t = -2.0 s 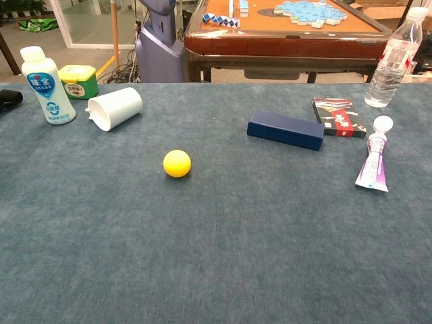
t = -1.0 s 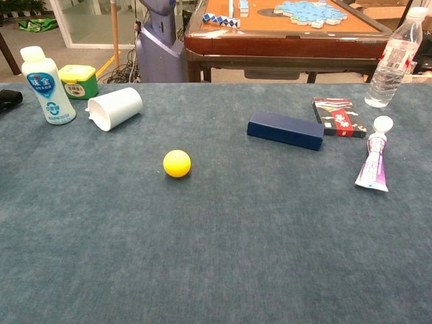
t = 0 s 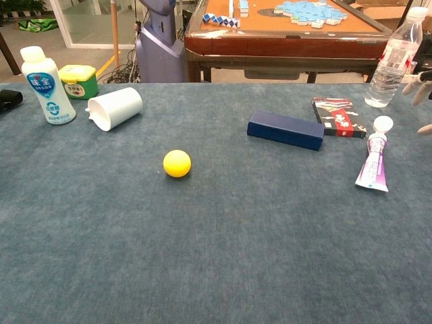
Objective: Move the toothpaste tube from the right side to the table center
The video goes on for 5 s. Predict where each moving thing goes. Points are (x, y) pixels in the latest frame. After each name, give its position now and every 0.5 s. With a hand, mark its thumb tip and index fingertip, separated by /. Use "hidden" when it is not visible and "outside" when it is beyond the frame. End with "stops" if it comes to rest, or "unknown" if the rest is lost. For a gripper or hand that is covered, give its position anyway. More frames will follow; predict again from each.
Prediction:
purple and white toothpaste tube: (375, 157) (375, 157) (384, 177) (383, 177) (383, 177) (383, 177) (382, 179) stops
right robot hand: (419, 132)/(404, 92) (387, 146)/(372, 107) (365, 161)/(344, 121) (336, 176)/(304, 128) (386, 171)/(354, 122) (381, 193)/(351, 146) (382, 201)/(348, 150) (390, 193)/(357, 146) (376, 190)/(348, 148) (372, 188)/(355, 156) (374, 188)/(367, 167)

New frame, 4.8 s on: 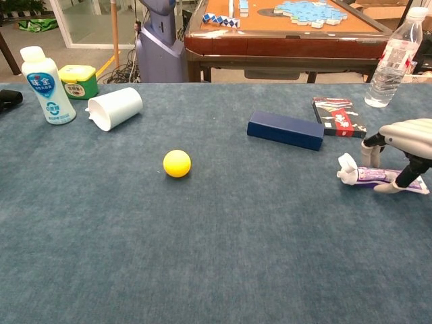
purple and white toothpaste tube: (380, 178) (380, 178) (376, 174) (352, 160) (307, 148) (262, 150) (238, 154) (231, 151) (226, 145) (231, 140) (213, 152)
left robot hand: outside outside outside (0, 138)/(24, 68) (20, 161)/(72, 86) (65, 185)/(142, 112) (97, 200)/(176, 132) (96, 207)/(173, 138) (95, 206)/(167, 139) (85, 179)/(138, 109) (46, 66)/(108, 63)
right robot hand: (375, 189)/(366, 166) (372, 186)/(369, 168) (365, 179)/(364, 162) (340, 165)/(337, 147) (297, 155)/(290, 137) (254, 158)/(246, 141) (231, 163)/(223, 145) (225, 159)/(218, 141) (218, 152)/(212, 134) (222, 144)/(219, 125) (204, 156)/(203, 135)

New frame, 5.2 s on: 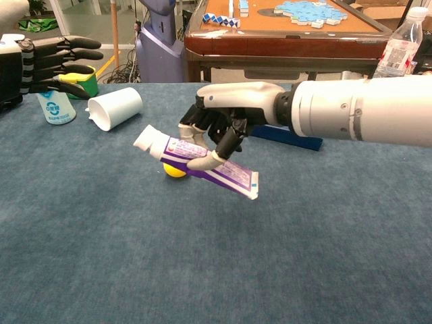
purple and white toothpaste tube: (198, 162) (151, 166) (118, 165) (102, 153) (100, 150) (101, 151) (116, 158) (165, 181) (201, 189) (185, 197) (190, 198)
left robot hand: (26, 2)/(101, 45) (54, 6)/(124, 40) (74, 11)/(142, 33) (83, 11)/(151, 30) (77, 5)/(151, 28) (69, 0)/(147, 18) (65, 1)/(144, 22) (35, 1)/(117, 14) (12, 5)/(92, 22) (10, 11)/(85, 27) (6, 131)/(20, 47)
right robot hand: (188, 165)/(188, 144) (140, 169)/(145, 146) (107, 168)/(116, 146) (90, 156)/(103, 134) (86, 151)/(101, 131) (86, 151)/(101, 131) (99, 157)/(111, 139) (151, 183)/(153, 163) (192, 194)/(188, 176) (209, 166)/(192, 146) (324, 113)/(312, 92)

